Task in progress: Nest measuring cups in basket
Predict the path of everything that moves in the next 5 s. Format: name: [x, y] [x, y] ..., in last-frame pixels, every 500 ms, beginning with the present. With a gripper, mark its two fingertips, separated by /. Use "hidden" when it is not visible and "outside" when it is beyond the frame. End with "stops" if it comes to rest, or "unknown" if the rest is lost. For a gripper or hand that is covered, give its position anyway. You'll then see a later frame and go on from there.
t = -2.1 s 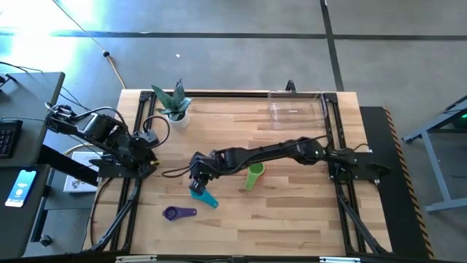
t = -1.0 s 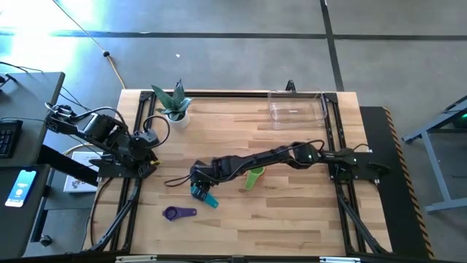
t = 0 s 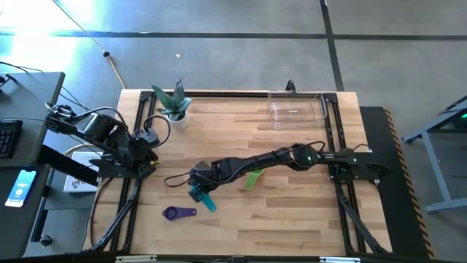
teal measuring cup: [203, 197] [213, 188] [228, 173] [247, 159] [263, 159] [257, 167] [254, 171] stops
robot's right gripper: [202, 187]/[203, 187] [205, 180]/[205, 180] [233, 162]/[233, 162] [253, 145]/[253, 145] [269, 152]/[269, 152] [265, 161]/[265, 161] [263, 168]/[263, 168] [263, 167]/[264, 168] [262, 167]/[265, 168] [247, 166]/[250, 167] [218, 156]/[220, 155]

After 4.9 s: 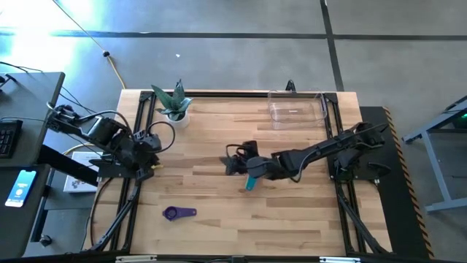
purple measuring cup: [179, 213] [179, 213] [179, 213] [179, 213] [179, 213] [179, 213] [179, 213] [180, 214] [188, 208] [199, 201] [209, 194]
robot's left gripper: [159, 160]/[159, 163] [158, 172]/[158, 175] [155, 188]/[155, 192] [165, 195]/[165, 199] [168, 204]/[168, 208] [169, 208]/[169, 212] [167, 208]/[167, 212] [172, 207]/[171, 211] [172, 208]/[172, 208] [182, 200]/[182, 200] [203, 185]/[203, 185]
robot's right gripper: [221, 158]/[223, 158] [209, 150]/[210, 149] [206, 151]/[206, 150] [206, 151]/[206, 150] [206, 153]/[206, 151] [206, 156]/[206, 155] [206, 157]/[206, 155] [206, 157]/[207, 155] [206, 157]/[207, 155] [218, 159]/[218, 157] [231, 153]/[232, 150]

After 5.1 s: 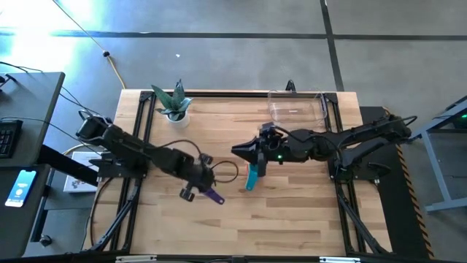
robot's left gripper: [206, 182]/[206, 182] [210, 181]/[210, 181] [209, 183]/[208, 184] [209, 182]/[207, 184] [200, 172]/[198, 176] [175, 162]/[174, 166] [159, 156]/[159, 160] [157, 149]/[157, 153] stops
robot's right gripper: [232, 150]/[232, 148] [236, 137]/[237, 136] [237, 136]/[238, 135] [237, 136]/[239, 135] [236, 136]/[238, 134] [232, 124]/[235, 121] [214, 137]/[217, 133] [203, 153]/[207, 150] [200, 175]/[204, 172] [204, 184]/[207, 180] [207, 185]/[211, 181]

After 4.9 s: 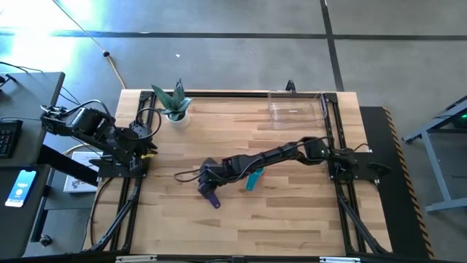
purple measuring cup: [209, 194] [209, 194] [212, 194] [211, 194] [207, 194] [233, 179] [245, 176] [249, 177] stops
robot's right gripper: [206, 184]/[210, 180] [209, 184]/[213, 180] [212, 183]/[215, 180] [214, 186]/[214, 186] [211, 181]/[211, 181] [242, 167]/[242, 167] [260, 167]/[260, 167] [261, 171]/[261, 171] [262, 169]/[262, 169] [260, 169]/[263, 170] [253, 167]/[258, 167]

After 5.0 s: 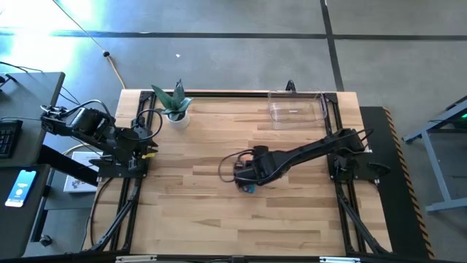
robot's left gripper: [158, 146]/[158, 150] [158, 146]/[158, 150] [158, 146]/[158, 150] [158, 145]/[158, 149] [158, 145]/[158, 149] [158, 145]/[158, 149] [161, 149]/[161, 153] [172, 153]/[172, 157] [183, 152]/[183, 156] [180, 151]/[179, 154] [180, 150]/[180, 153]
robot's right gripper: [253, 167]/[258, 167] [230, 179]/[235, 179] [239, 178]/[243, 178] [241, 181]/[246, 181] [237, 182]/[241, 181] [241, 182]/[246, 181] [226, 172]/[231, 171] [228, 153]/[233, 151] [247, 141]/[252, 139] [247, 140]/[252, 139] [248, 147]/[253, 146]

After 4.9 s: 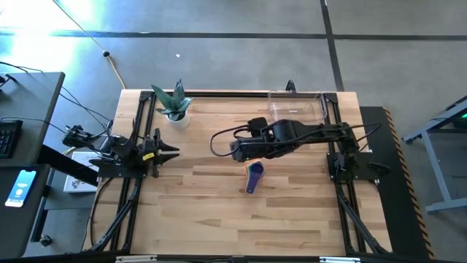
robot's right gripper: [247, 145]/[253, 144] [248, 147]/[253, 146] [247, 162]/[252, 161] [244, 171]/[250, 170] [247, 180]/[252, 181] [247, 186]/[258, 189] [246, 182]/[260, 187] [244, 181]/[258, 185] [245, 181]/[254, 185] [248, 184]/[254, 186] [249, 187]/[255, 188]

